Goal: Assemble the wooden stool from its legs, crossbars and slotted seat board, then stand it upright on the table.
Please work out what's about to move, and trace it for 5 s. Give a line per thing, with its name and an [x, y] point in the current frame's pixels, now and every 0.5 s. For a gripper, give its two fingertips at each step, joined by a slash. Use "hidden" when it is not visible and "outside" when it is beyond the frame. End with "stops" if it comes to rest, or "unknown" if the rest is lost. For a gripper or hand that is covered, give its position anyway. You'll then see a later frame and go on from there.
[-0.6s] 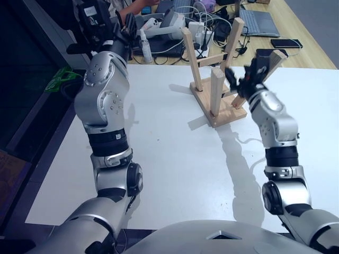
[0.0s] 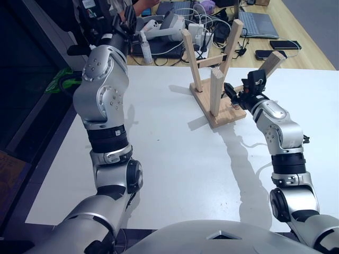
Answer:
wooden stool: [222, 78] [222, 78] [222, 78] [222, 78] [230, 79] [225, 82] [221, 85] [218, 86] [218, 86] [218, 86] [220, 84]
left gripper: [115, 7]/[130, 5] [127, 44]/[143, 43] [140, 74]/[157, 74] [140, 66]/[157, 67] [130, 54]/[147, 54] [129, 53]/[146, 53] [128, 52]/[144, 51] [127, 50]/[144, 50] [127, 50]/[144, 49] [129, 49]/[145, 48] [130, 49]/[147, 49]
right gripper: [224, 83]/[244, 80] [214, 77]/[234, 71] [205, 74]/[226, 67] [210, 79]/[223, 76] [239, 55]/[248, 54] [243, 67]/[251, 66] [247, 79]/[254, 79] [254, 100]/[259, 100] [235, 79]/[250, 55] [207, 91]/[214, 68] [210, 97]/[214, 80]

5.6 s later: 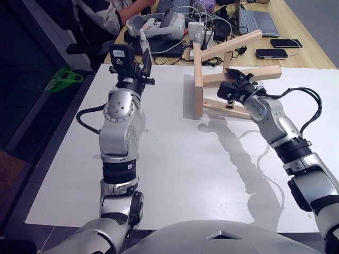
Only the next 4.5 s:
wooden stool: [227, 78] [235, 68] [242, 61] [247, 58] [250, 65] [236, 63] [223, 61] [220, 61] stops
left gripper: [130, 49]/[147, 48] [130, 47]/[147, 47] [129, 45]/[146, 45] [129, 43]/[146, 43] [128, 43]/[145, 42] [127, 48]/[144, 47] [126, 53]/[143, 52] [133, 71]/[148, 71] [141, 93]/[156, 93] [146, 106]/[160, 106]
right gripper: [222, 83]/[226, 69] [231, 71]/[242, 60] [241, 65]/[255, 57] [253, 66]/[266, 60] [262, 84]/[273, 81] [256, 74]/[268, 72] [250, 64]/[264, 63] [255, 78]/[269, 78] [262, 97]/[276, 99] [267, 109]/[281, 112]

